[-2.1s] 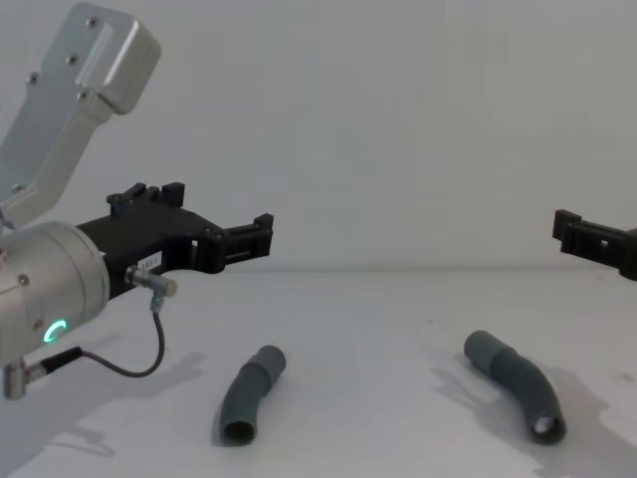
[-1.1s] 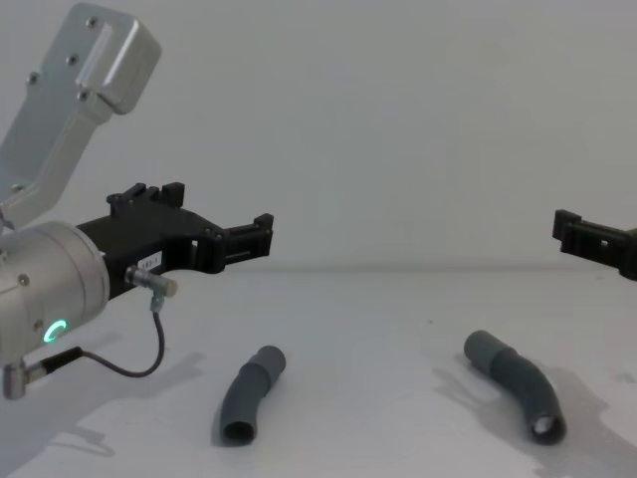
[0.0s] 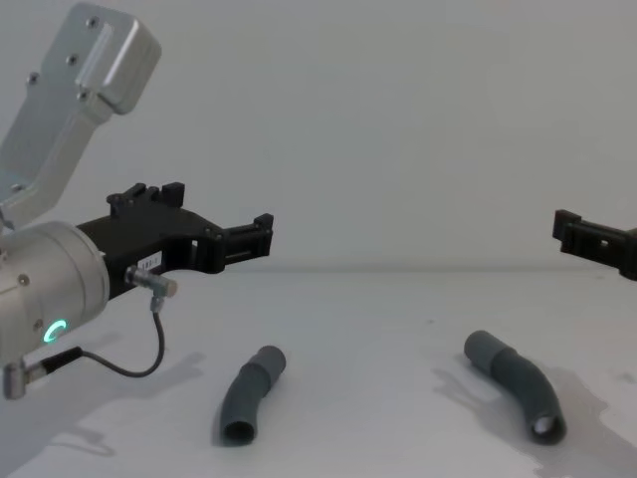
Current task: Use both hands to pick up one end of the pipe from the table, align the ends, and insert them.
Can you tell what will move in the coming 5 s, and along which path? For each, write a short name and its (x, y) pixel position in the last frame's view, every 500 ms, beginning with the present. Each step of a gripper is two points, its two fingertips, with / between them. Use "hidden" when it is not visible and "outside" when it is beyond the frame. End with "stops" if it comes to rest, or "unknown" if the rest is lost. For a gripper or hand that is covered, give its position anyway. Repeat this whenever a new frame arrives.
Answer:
robot's left gripper: (183, 189)/(265, 223) (184, 196)/(266, 231) (178, 240)/(257, 278) (164, 304)/(244, 340) (177, 319)/(261, 345) (184, 311)/(270, 336) (200, 314)/(284, 341) (206, 332)/(289, 356) (211, 344)/(294, 367) (216, 351)/(297, 374) (214, 358)/(296, 380)

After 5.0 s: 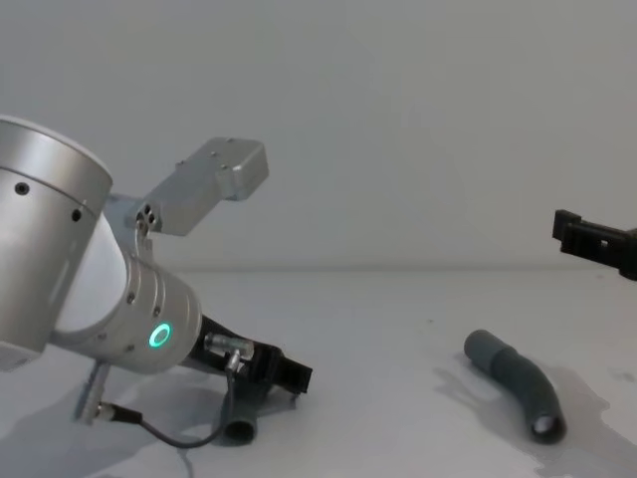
robot's left gripper: (214, 358)/(296, 380) (219, 365)/(291, 384) (225, 367)/(284, 383) (228, 369)/(280, 383) (231, 370)/(275, 382) (235, 371)/(270, 381) stops
robot's right gripper: (558, 219)/outside (558, 219)/outside (558, 219)/outside (558, 219)/outside (557, 218)/outside (519, 204)/(606, 185) (502, 228)/(590, 211) (513, 293)/(603, 273) (504, 314)/(591, 291) (488, 313)/(571, 294) (485, 347)/(564, 325)

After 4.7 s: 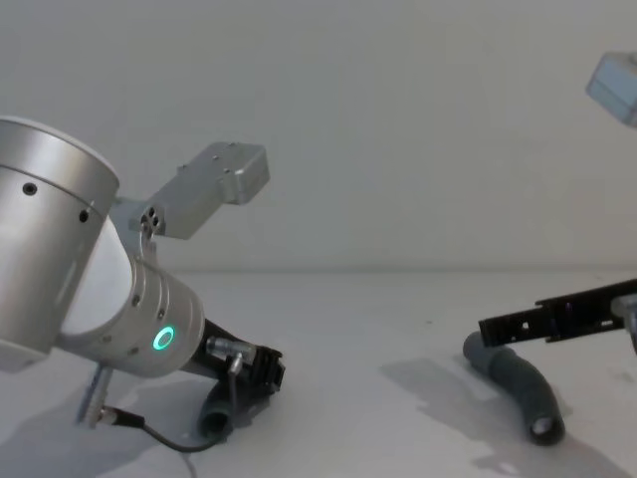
gray corrugated pipe with socket: (520, 380) (520, 380) (520, 380) (520, 380) (520, 380) (520, 380) (528, 379) (536, 378) stops
robot's right gripper: (485, 326)/(566, 305) (484, 356)/(563, 332) (482, 369)/(557, 343) (481, 375)/(553, 347) (486, 368)/(558, 343) (491, 381)/(562, 357) (492, 384)/(550, 365) (510, 380)/(536, 372) stops

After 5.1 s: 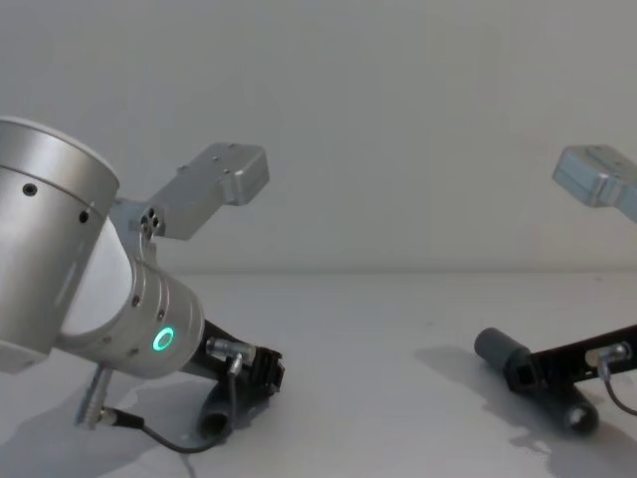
gray corrugated pipe with white connector: (241, 384) (240, 364) (248, 295) (266, 259) (285, 223) (301, 205) (313, 214) (327, 223) (313, 239) (306, 244) (322, 238)
gray corrugated pipe with socket: (536, 378) (547, 379) (560, 344) (565, 318) (570, 291) (569, 278) (558, 283) (546, 283) (540, 280) (538, 284) (542, 293)
robot's left gripper: (238, 372)/(266, 380) (238, 353)/(267, 361) (246, 281)/(274, 289) (259, 218)/(287, 227) (290, 181)/(317, 191) (311, 197)/(333, 211) (326, 209)/(344, 225) (355, 215)/(369, 233) (349, 234)/(358, 256) (331, 238)/(338, 260) (356, 230)/(362, 251)
robot's right gripper: (513, 381)/(532, 375) (521, 380)/(540, 374) (530, 342)/(548, 336) (535, 299)/(552, 292) (537, 268)/(552, 259) (535, 278)/(546, 264) (521, 292)/(530, 275) (501, 286)/(509, 266) (491, 278)/(497, 256) (491, 289)/(497, 266) (494, 300)/(497, 277)

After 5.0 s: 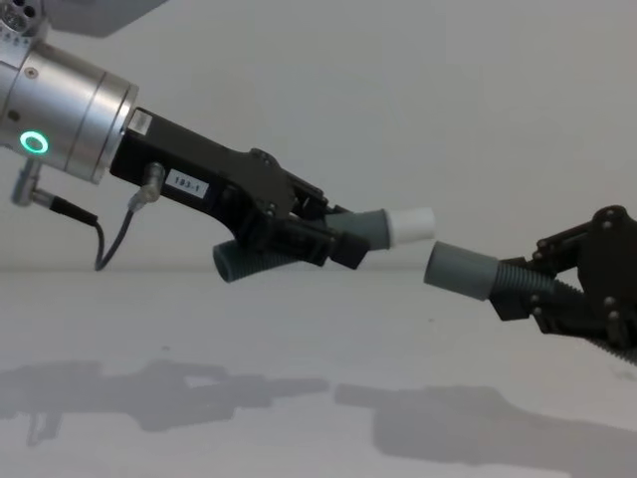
gray corrugated pipe with white connector: (322, 238) (327, 245) (335, 245) (354, 252) (361, 256) (362, 257) (363, 259) stops
gray corrugated pipe with socket: (542, 293) (554, 292) (570, 300) (591, 299) (607, 290) (613, 284) (611, 277) (603, 276) (596, 274) (593, 271) (593, 270)
robot's left gripper: (356, 230)/(362, 251) (364, 237)/(368, 258) (371, 239)/(374, 259) (390, 245)/(393, 266) (397, 253)/(400, 275) (396, 252)/(400, 273) (398, 254)/(401, 275) stops
robot's right gripper: (494, 300)/(497, 277) (506, 302)/(508, 279) (523, 312)/(524, 288) (544, 315)/(543, 291) (566, 306)/(564, 281) (573, 303)/(571, 278) (569, 295)/(567, 270) (562, 291)/(561, 267) (553, 293)/(551, 269) (550, 287)/(549, 263) (550, 285)/(548, 262)

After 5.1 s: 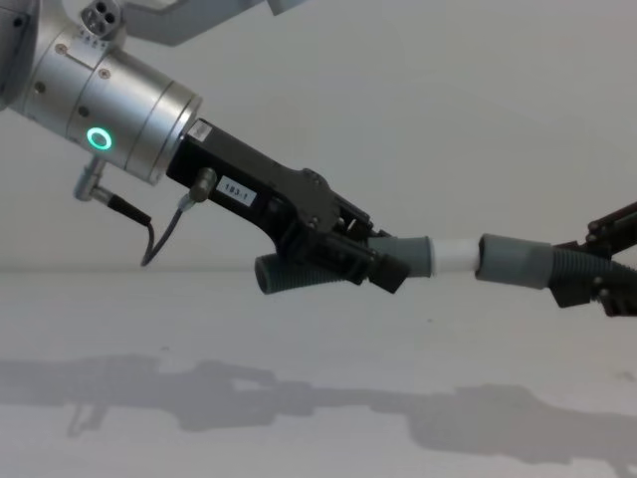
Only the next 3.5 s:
gray corrugated pipe with white connector: (367, 260) (367, 259) (368, 260) (369, 262) (368, 266) (360, 270) (357, 272) (356, 274)
gray corrugated pipe with socket: (593, 270) (593, 268) (592, 268) (589, 268) (586, 263) (584, 260) stops
robot's left gripper: (400, 257)/(403, 278) (399, 256)/(402, 276) (401, 258)/(404, 278) (403, 259)/(406, 280) (404, 265)/(404, 286) (401, 268)/(400, 290) (397, 269)/(397, 291) (395, 270)/(394, 292)

